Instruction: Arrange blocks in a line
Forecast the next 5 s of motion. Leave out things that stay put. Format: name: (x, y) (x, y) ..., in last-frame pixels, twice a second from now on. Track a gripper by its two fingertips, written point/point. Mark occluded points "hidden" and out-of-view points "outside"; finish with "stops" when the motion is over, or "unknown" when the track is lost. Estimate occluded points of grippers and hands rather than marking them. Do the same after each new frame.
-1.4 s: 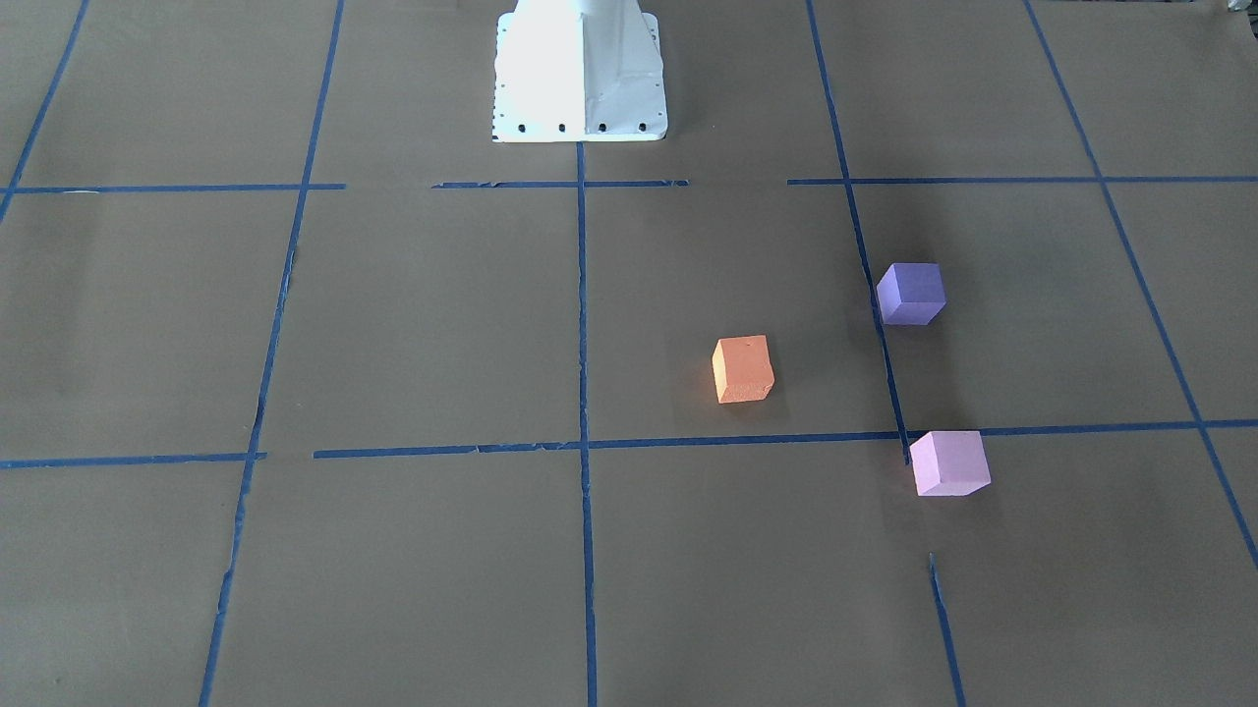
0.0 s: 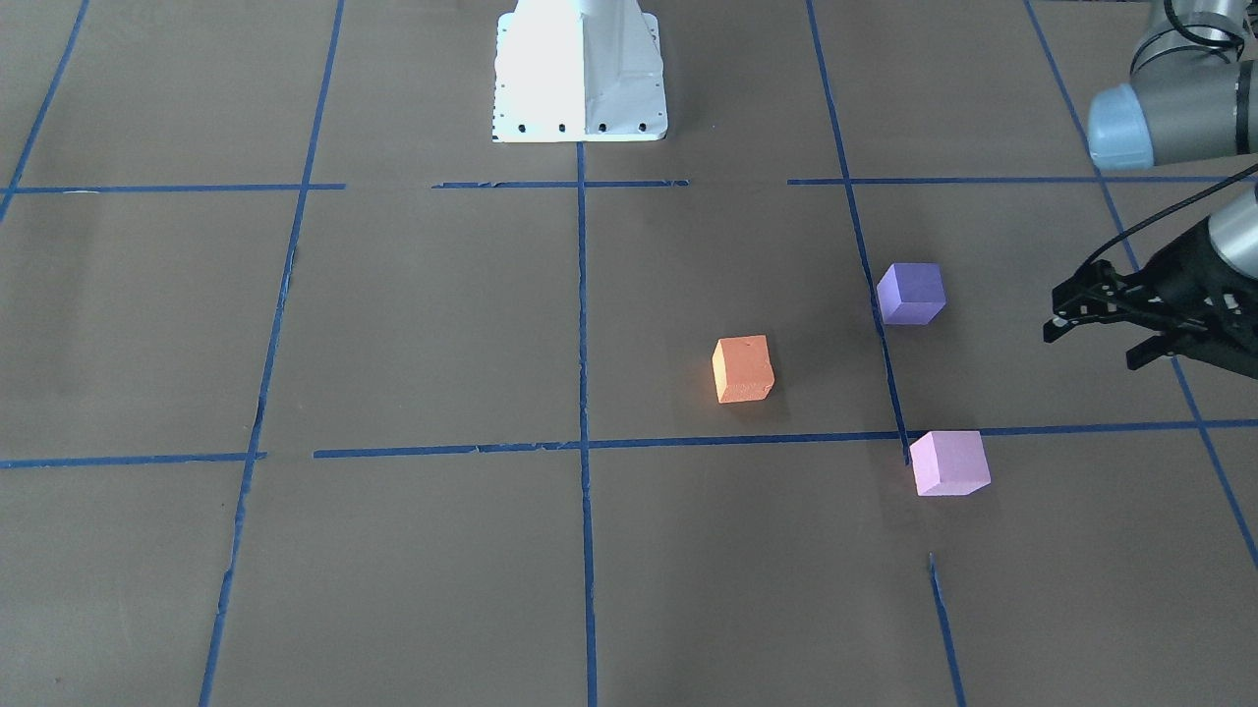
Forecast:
orange block: (743, 369) (743, 369) (743, 369) (743, 369) (743, 369) (788, 365) (861, 360) (902, 367) (934, 372) stops
robot's left gripper: (1126, 364)/(1048, 338) (901, 361)/(826, 350) (788, 367)/(716, 369) (775, 371)/(706, 375) (766, 376)/(706, 378) (767, 372)/(727, 373) (889, 365)/(848, 364) (945, 371)/(904, 370) (948, 380)/(904, 379) (969, 374)/(900, 372) (1164, 373)/(1077, 367)

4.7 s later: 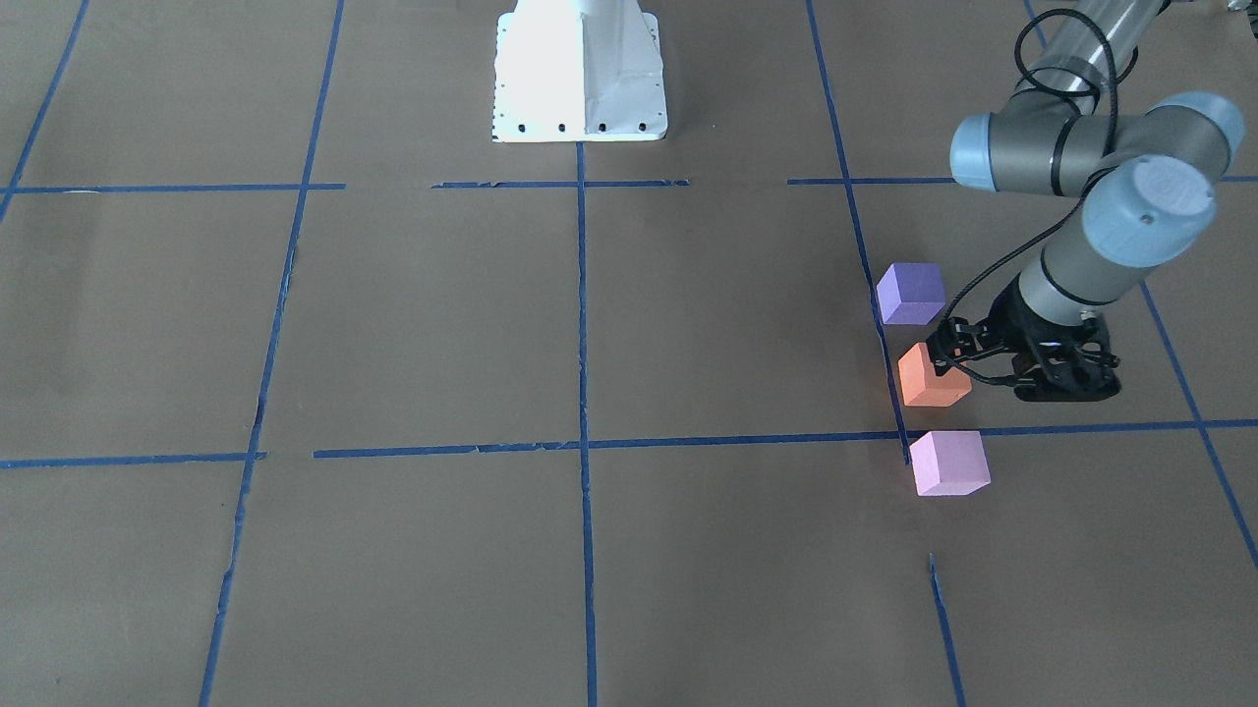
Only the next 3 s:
robot's left gripper: (1014, 374)/(941, 372) outside/(1193, 350) outside outside stops

